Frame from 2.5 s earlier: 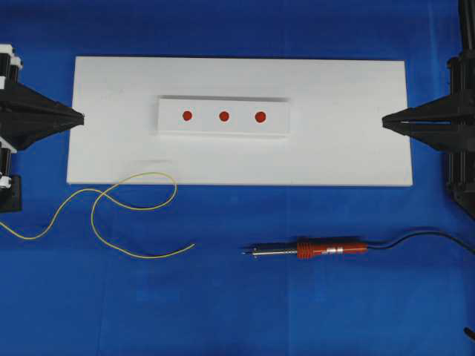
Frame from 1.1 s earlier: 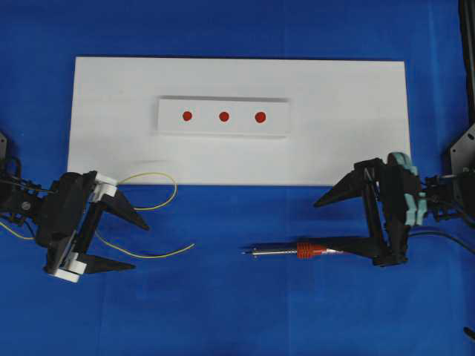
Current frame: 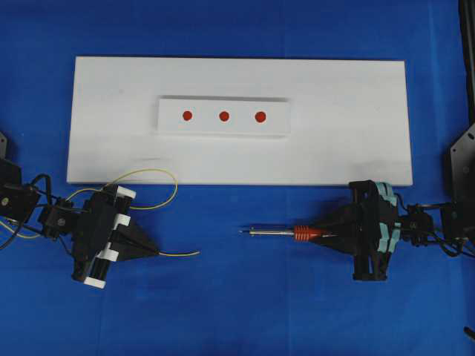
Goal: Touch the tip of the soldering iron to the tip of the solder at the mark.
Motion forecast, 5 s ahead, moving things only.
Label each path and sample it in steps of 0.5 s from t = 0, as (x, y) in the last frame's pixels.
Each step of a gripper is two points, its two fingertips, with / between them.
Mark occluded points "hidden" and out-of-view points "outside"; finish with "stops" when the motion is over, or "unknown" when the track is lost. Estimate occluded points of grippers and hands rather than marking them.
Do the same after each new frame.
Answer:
yellow solder wire: (105, 213) (102, 209) (99, 204) (101, 195) (102, 180) (102, 172) (97, 173) stops
red-handled soldering iron: (304, 234) (311, 234) (318, 235) (318, 197) (315, 141) (312, 121) (305, 119) (304, 119) (291, 117) (263, 118) (250, 120)
robot's left gripper: (147, 253)/(145, 258) (146, 251)/(144, 256) (130, 236)/(128, 242) (147, 201)/(147, 206) (167, 140)/(167, 145) (169, 126)/(169, 132) (156, 132)/(157, 137) (150, 129)/(151, 134) stops
robot's right gripper: (318, 242)/(318, 236) (325, 254)/(324, 248) (338, 249)/(337, 242) (329, 208)/(329, 202) (323, 142)/(325, 137) (321, 130)/(323, 125) (314, 128)/(315, 123) (312, 128)/(314, 123) (298, 126)/(300, 120) (268, 125)/(270, 120) (258, 129)/(260, 123)

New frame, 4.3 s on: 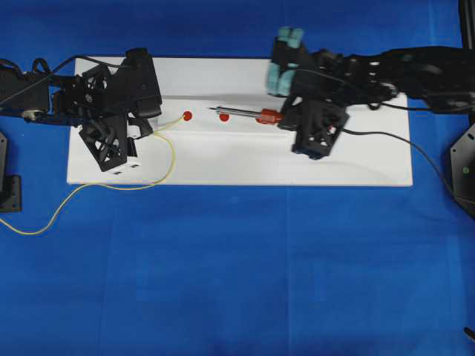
red-handled soldering iron: (271, 116) (250, 120) (249, 121) (249, 122) (249, 122) (249, 122) (249, 122) (249, 122) (249, 121) (254, 119) (259, 118)
robot's left gripper: (151, 129)/(152, 134) (151, 129)/(152, 134) (152, 131)/(153, 136) (153, 131)/(154, 135) (153, 131)/(154, 136) (153, 131)/(154, 136) (153, 131)/(154, 136) (153, 131)/(154, 136) (154, 130)/(155, 135) (145, 129)/(146, 134) (123, 128)/(124, 134)
robot's right gripper: (279, 125)/(281, 120) (259, 128)/(260, 122) stops

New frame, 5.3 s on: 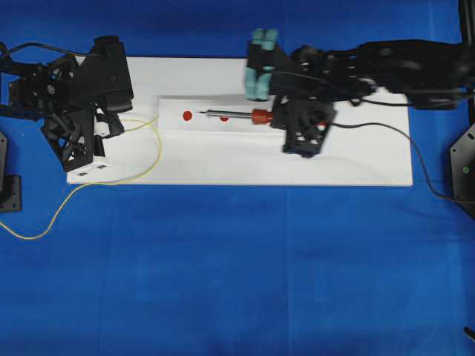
yellow solder wire: (85, 170) (88, 169) (100, 167) (112, 165) stops
red-handled soldering iron: (262, 116) (294, 118) (296, 116) (297, 117) (298, 119) (291, 122) (288, 123) stops
robot's left gripper: (123, 129)/(124, 134) (125, 129)/(126, 134) (169, 123)/(170, 128) (199, 128)/(200, 133) stops
robot's right gripper: (271, 125)/(273, 119) (305, 126)/(307, 120) (306, 125)/(308, 120) (307, 126)/(309, 120) (308, 127)/(310, 122) (300, 131)/(302, 125) (298, 131)/(299, 126) stops

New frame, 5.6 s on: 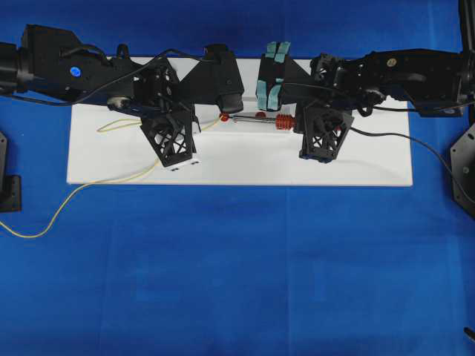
yellow solder wire: (114, 165) (108, 165) (102, 166) (99, 166) (100, 166) (107, 166) (119, 165) (129, 165) stops
red-handled soldering iron: (286, 122) (286, 122) (286, 122) (296, 120) (318, 119) (329, 119) (329, 119) (328, 119) (328, 120) (325, 123) (323, 123)
robot's left gripper: (197, 129)/(199, 134) (197, 129)/(199, 134) (166, 125)/(167, 130) (156, 124)/(157, 129) (159, 124)/(160, 129) (177, 122)/(178, 127) (235, 124)/(236, 129) (239, 128)/(240, 132) stops
robot's right gripper: (296, 130)/(297, 125) (296, 130)/(297, 125) (296, 130)/(297, 124) (301, 129)/(302, 124) (339, 130)/(341, 124) (340, 128)/(342, 122) (340, 128)/(342, 122) (340, 127)/(341, 122) (340, 130)/(341, 124) (336, 131)/(338, 126) (334, 132)/(335, 126)

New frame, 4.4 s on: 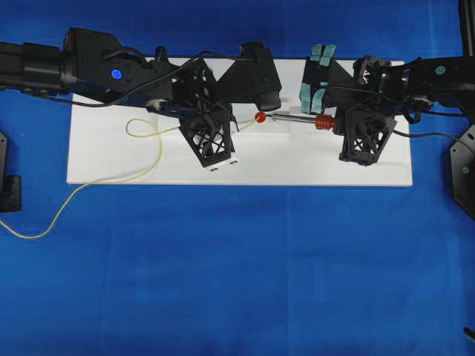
yellow solder wire: (129, 165) (129, 165) (129, 165) (129, 165) (129, 165) (126, 165) (120, 165) (107, 167) (103, 168) (102, 171) (104, 202)
red-handled soldering iron: (325, 122) (323, 123) (323, 123) (323, 123) (323, 123) (322, 123) (321, 122) (321, 121) (339, 119) (343, 122) (325, 206)
robot's left gripper: (237, 129)/(238, 133) (237, 128)/(238, 133) (237, 128)/(238, 133) (237, 128)/(238, 133) (237, 129)/(238, 133) (237, 128)/(238, 133) (216, 123)/(217, 128) (177, 123)/(179, 128) (171, 127)/(172, 132) (169, 133)/(170, 137) (164, 242)/(163, 247)
robot's right gripper: (336, 131)/(338, 126) (334, 132)/(335, 126) (334, 132)/(335, 126) (333, 132)/(335, 126) (333, 132)/(335, 126) (333, 132)/(335, 126) (332, 132)/(334, 126) (330, 131)/(332, 125) (351, 129)/(353, 123) (351, 132)/(353, 127) (337, 219)/(337, 212)

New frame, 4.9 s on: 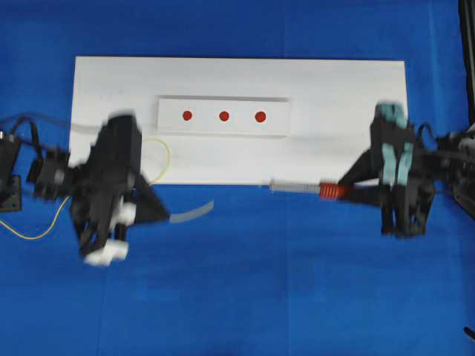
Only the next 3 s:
yellow solder wire: (102, 195) (107, 222) stops
red-handled soldering iron: (332, 191) (305, 250) (300, 259) stops
robot's left gripper: (168, 213)/(168, 219) (165, 273)/(164, 279) (167, 271)/(165, 282) (166, 256)/(157, 297) (147, 194)/(135, 241) (110, 137)/(102, 185) (84, 141)/(76, 186)
robot's right gripper: (342, 199)/(342, 193) (317, 254)/(317, 248) (311, 264)/(311, 258) (313, 287)/(308, 240) (328, 225)/(323, 176) (364, 160)/(365, 111) (375, 174)/(374, 132)

